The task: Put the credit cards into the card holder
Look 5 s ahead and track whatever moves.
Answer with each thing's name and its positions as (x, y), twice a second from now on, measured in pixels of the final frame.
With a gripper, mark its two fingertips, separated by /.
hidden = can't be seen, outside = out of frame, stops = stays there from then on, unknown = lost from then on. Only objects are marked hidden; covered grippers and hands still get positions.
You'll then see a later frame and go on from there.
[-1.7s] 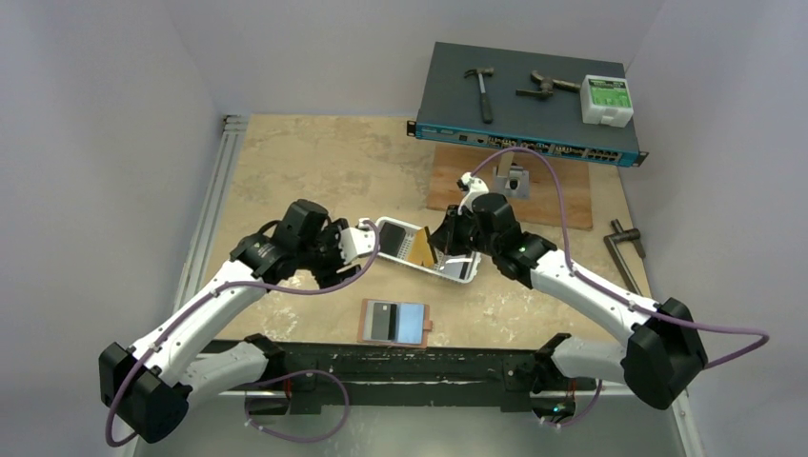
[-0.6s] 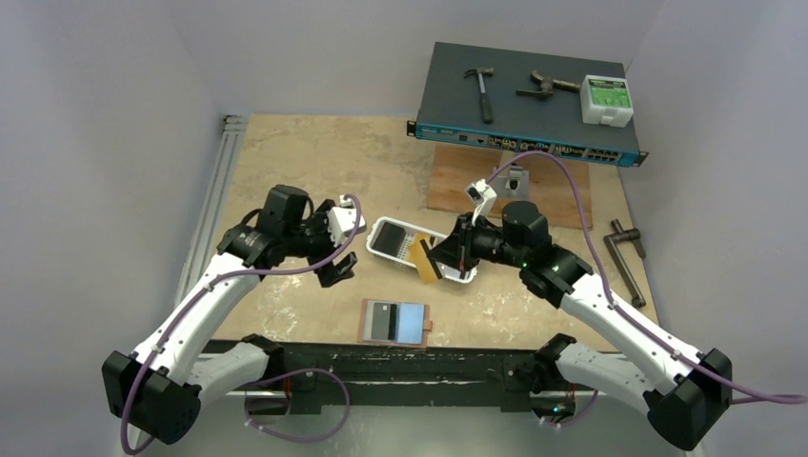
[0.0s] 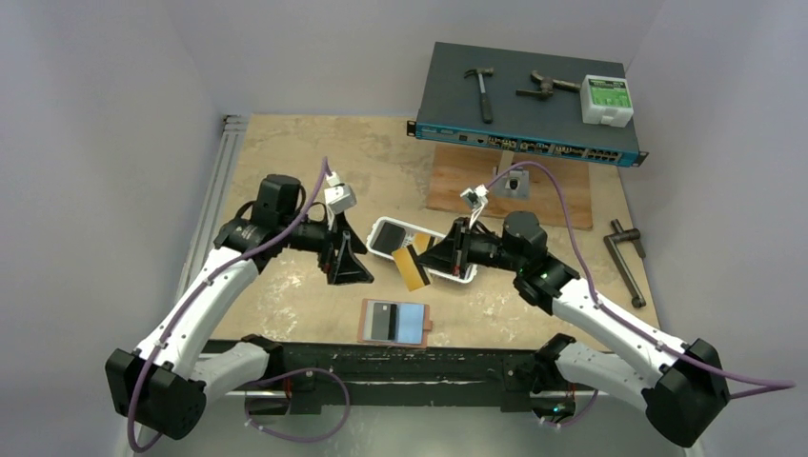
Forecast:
orange card with black stripe: (410, 266) (395, 258) (384, 251) (379, 249) (376, 251) (386, 255) (414, 281) (431, 313) (437, 335) stops
robot's left gripper: (367, 250)/(373, 277) (377, 248)/(379, 259) (377, 251)/(377, 253) (373, 249)/(373, 249) (371, 248)/(371, 248) (366, 247)/(368, 253) (345, 234)/(350, 248) (353, 284)/(352, 301) (366, 282)/(363, 299) stops
robot's right gripper: (415, 258)/(416, 258) (392, 255)/(393, 255) (395, 239)/(395, 239) (384, 245)/(385, 244) (377, 261)/(379, 258) (379, 267)/(379, 266) (419, 289)/(420, 288) (433, 327)/(434, 326) (437, 345)/(439, 345) stops

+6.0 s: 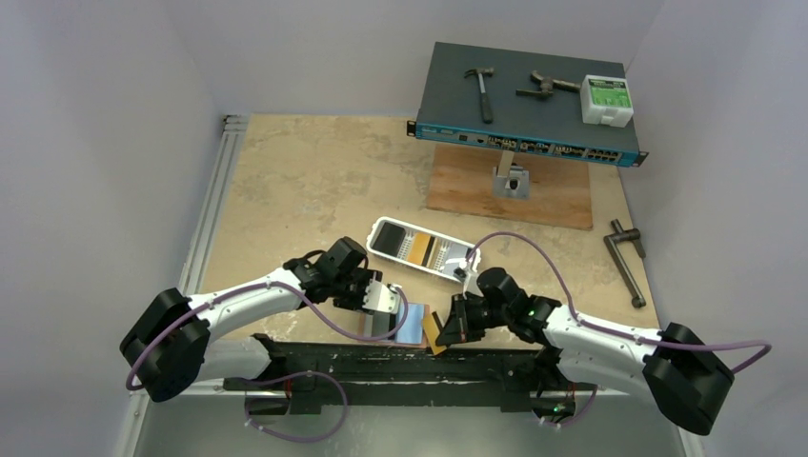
orange card with black stripe: (434, 332) (432, 333) (430, 333) (424, 328) (410, 320) (399, 318) (399, 321) (405, 325) stops
robot's left gripper: (364, 282)/(361, 299) (364, 281)/(360, 298) (364, 281)/(360, 297) (363, 279)/(360, 296) (350, 288)/(345, 303) (356, 300)/(346, 316) (370, 309)/(358, 321) (373, 316)/(361, 323) stops
robot's right gripper: (436, 342)/(437, 342) (435, 341)/(436, 341) (434, 345)/(436, 345) (420, 332)/(422, 332) (404, 324)/(405, 324) (403, 328)/(404, 328) (393, 322)/(394, 322) (401, 327)/(402, 326) (414, 336)/(415, 336) (413, 338)/(414, 338) (408, 332)/(409, 332)

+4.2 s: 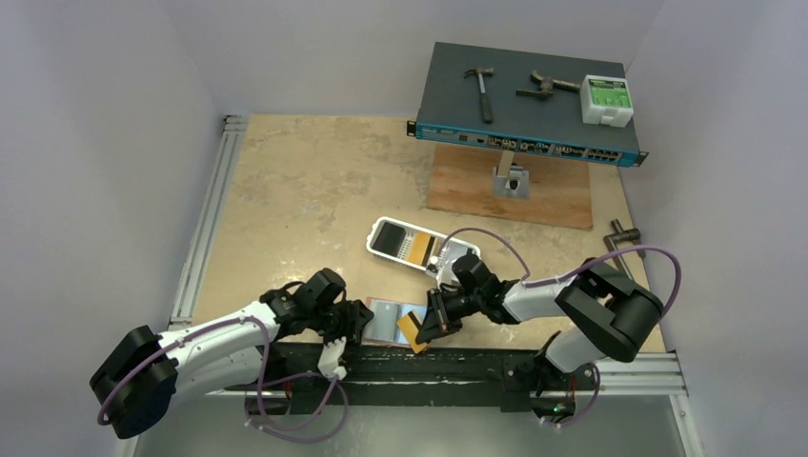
orange card with black stripe: (413, 332) (410, 327) (408, 322) (408, 321) (415, 322) (414, 327) (412, 331) (416, 319) stops
robot's right gripper: (416, 340)/(417, 340) (411, 337)/(413, 337) (408, 328)/(410, 329) (395, 318)/(409, 318) (398, 320)/(419, 318) (410, 322)/(415, 321) (415, 330)/(417, 330) (418, 315)/(420, 315) stops

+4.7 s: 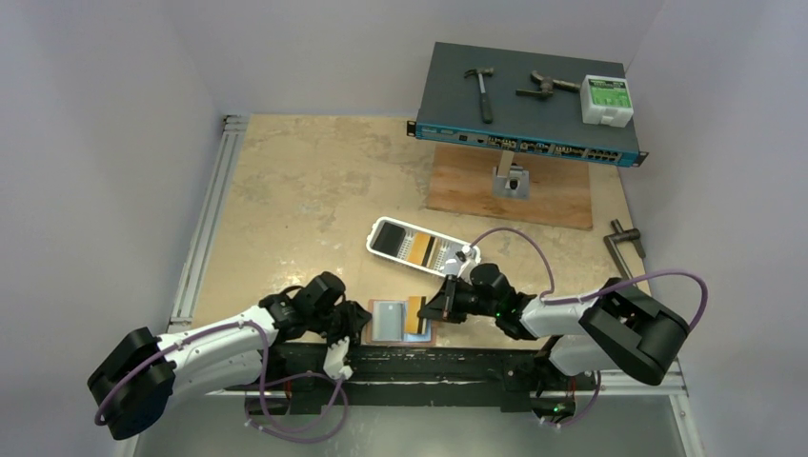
robot's right gripper: (418, 312)/(419, 313) (417, 310)/(418, 310) (414, 311)/(415, 312) (412, 314)/(414, 315) (410, 318)/(411, 318) (410, 320)/(411, 320) (406, 320)/(407, 320) (406, 318)/(408, 318) (403, 315)/(412, 317) stops

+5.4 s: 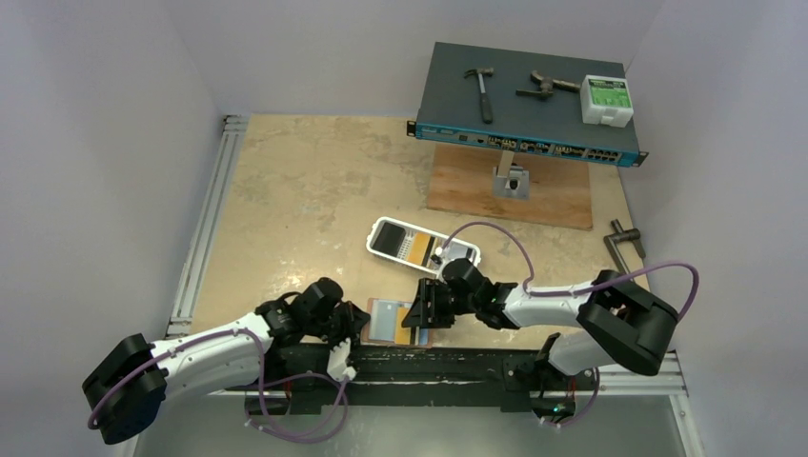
orange card with black stripe: (405, 326) (402, 329) (406, 327) (410, 322) (415, 318) stops
robot's left gripper: (370, 317)/(369, 318) (370, 318)/(369, 318) (369, 318)/(368, 319) (369, 320)/(368, 320) (371, 321)/(370, 321) (375, 323)/(374, 324) (382, 329)/(381, 330) (386, 317)/(386, 318) (377, 327)/(375, 328) (382, 331)/(379, 333) (385, 323)/(383, 325)
robot's right gripper: (403, 324)/(415, 325) (406, 328)/(408, 328) (413, 322)/(414, 323) (419, 316)/(421, 316) stops

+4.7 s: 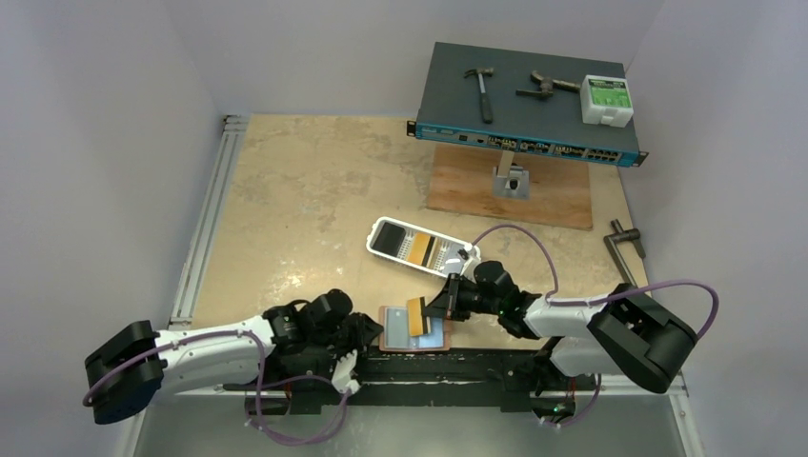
brown card holder with blue pockets: (414, 328) (413, 328) (414, 328) (414, 328) (415, 328) (415, 327) (413, 319) (412, 313) stops
robot's left gripper: (383, 329)/(380, 331) (382, 326)/(380, 327) (386, 332)/(380, 335) (393, 332)/(380, 336) (399, 331)/(381, 336) (400, 329)/(381, 334) (393, 323)/(386, 327) stops

